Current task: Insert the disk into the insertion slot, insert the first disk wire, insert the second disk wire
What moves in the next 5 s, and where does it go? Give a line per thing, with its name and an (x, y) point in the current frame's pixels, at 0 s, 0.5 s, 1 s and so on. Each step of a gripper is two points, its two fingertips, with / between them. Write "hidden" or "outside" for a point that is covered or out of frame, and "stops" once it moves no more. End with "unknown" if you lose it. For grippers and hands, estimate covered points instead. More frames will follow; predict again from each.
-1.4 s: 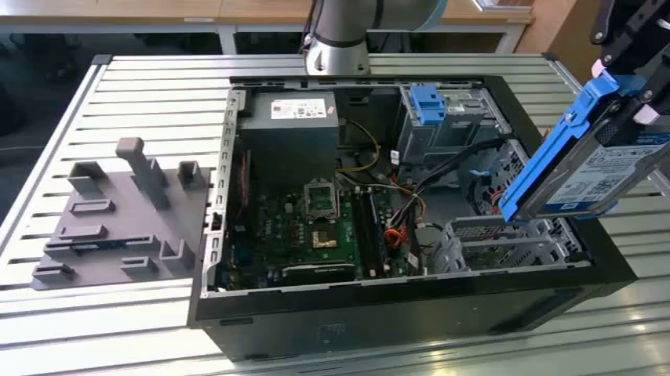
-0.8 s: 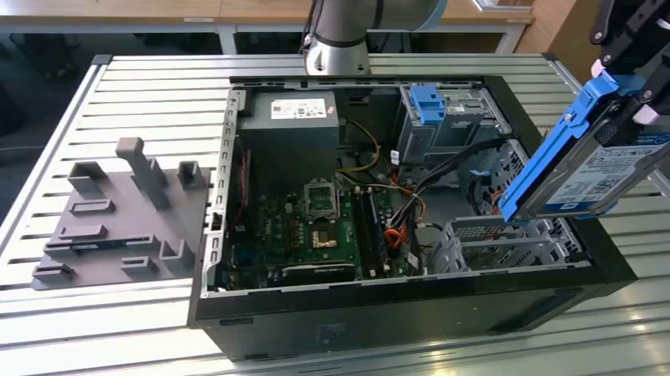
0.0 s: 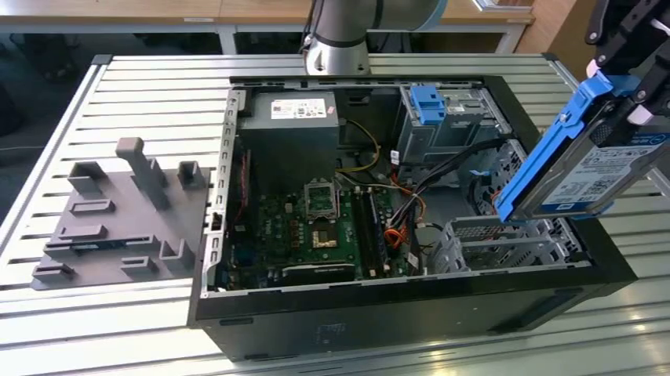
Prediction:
hard disk in blue caddy: (600, 151) (599, 152) (597, 152) (595, 153) (594, 153) (591, 153) (589, 154) (586, 155) (584, 156) (581, 158) (578, 159)
gripper: (581, 114)/(602, 137) (579, 114)/(600, 138) (578, 114)/(598, 138) (576, 115)/(597, 139) (575, 115)/(595, 139) (572, 116)/(592, 140) (570, 116)/(589, 141) (566, 117)/(586, 141) (563, 118)/(582, 142) (559, 119)/(578, 143) (556, 121)/(574, 145)

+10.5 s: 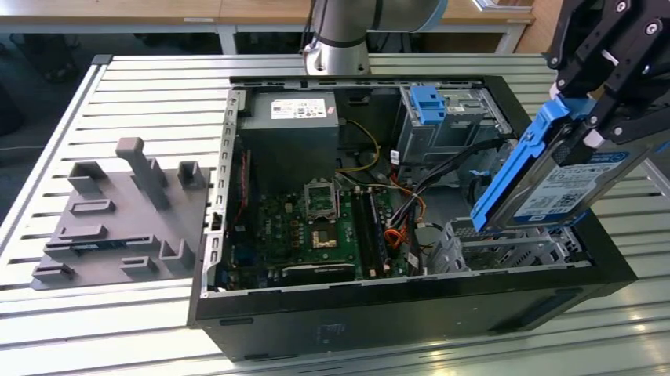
hard disk in blue caddy: (568, 167) (567, 168) (565, 169) (562, 171) (559, 173) (555, 175) (552, 177) (550, 178) stops
gripper: (547, 133)/(564, 157) (546, 134)/(563, 158) (544, 135)/(561, 159) (541, 136)/(558, 160) (537, 139)/(553, 163) (533, 143)/(548, 167) (529, 145)/(544, 169) (527, 146)/(542, 169) (525, 146)/(540, 169) stops

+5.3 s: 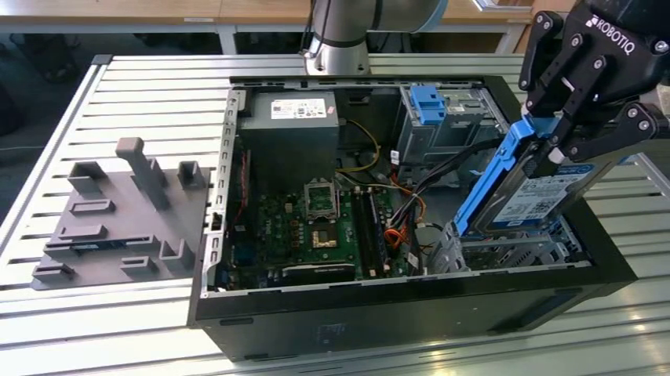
hard disk in blue caddy: (544, 181) (543, 182) (543, 183) (542, 184) (542, 185) (541, 185) (541, 186) (540, 187) (538, 189) (536, 192) (535, 194)
gripper: (520, 147)/(534, 170) (519, 149)/(533, 171) (519, 150)/(533, 172) (519, 150)/(533, 173) (518, 151)/(532, 174) (518, 152)/(532, 175) (518, 153)/(531, 175) (516, 154)/(530, 176) (515, 156)/(528, 178) (513, 159)/(526, 181) (512, 160)/(525, 183)

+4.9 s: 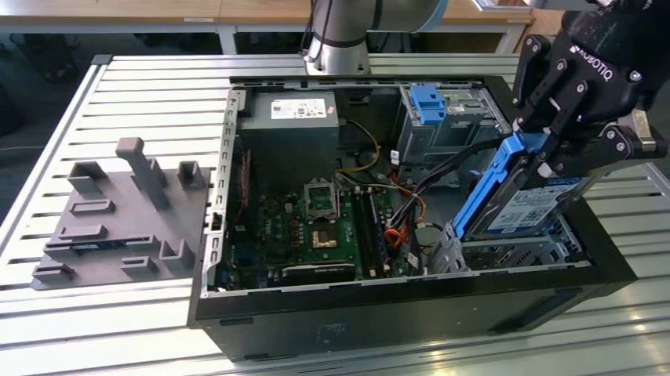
hard disk in blue caddy: (535, 193) (533, 195) (531, 197) (529, 199) (528, 201) (527, 202) stops
gripper: (512, 160)/(525, 182) (512, 161)/(524, 183) (509, 165)/(522, 187) (508, 167)/(520, 189) (507, 168)/(520, 190) (507, 168)/(519, 190) (507, 169)/(519, 191) (505, 172)/(517, 194) stops

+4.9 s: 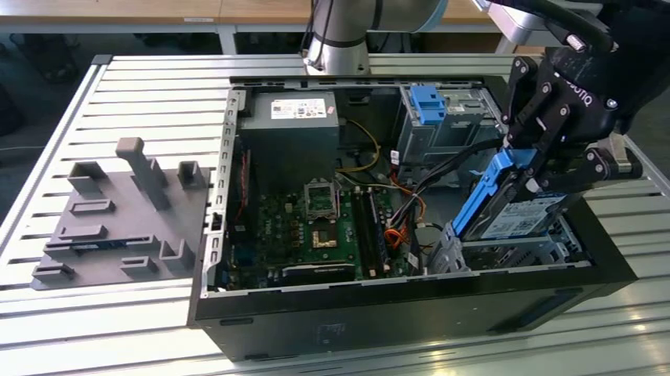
hard disk in blue caddy: (524, 206) (524, 206) (523, 207) (522, 208) (521, 210) (520, 211) (519, 212) (518, 213) (514, 219) (505, 232) (496, 244)
gripper: (504, 174)/(515, 196) (503, 175)/(515, 196) (502, 176)/(514, 197) (502, 177)/(513, 199) (501, 178)/(512, 200) (500, 180)/(511, 201) (499, 181)/(510, 203) (498, 182)/(509, 204) (497, 184)/(508, 205) (495, 181)/(510, 211) (492, 183)/(508, 216)

